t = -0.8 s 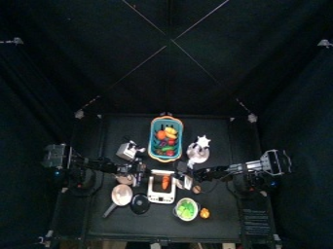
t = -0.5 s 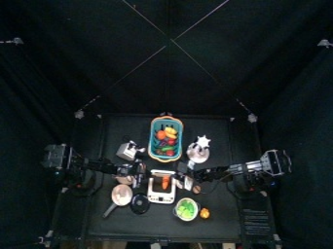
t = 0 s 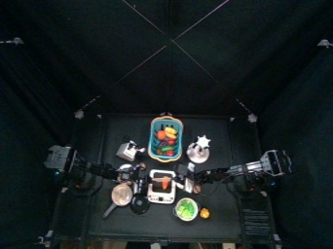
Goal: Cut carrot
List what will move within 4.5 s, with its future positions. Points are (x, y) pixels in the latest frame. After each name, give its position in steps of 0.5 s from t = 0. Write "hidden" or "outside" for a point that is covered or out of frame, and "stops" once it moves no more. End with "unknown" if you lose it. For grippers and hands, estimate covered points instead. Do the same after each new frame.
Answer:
toy carrot top half: (166, 179) (165, 179) (165, 179) (165, 179) (165, 179) (165, 179) (165, 179) (165, 178) (165, 177) (162, 165)

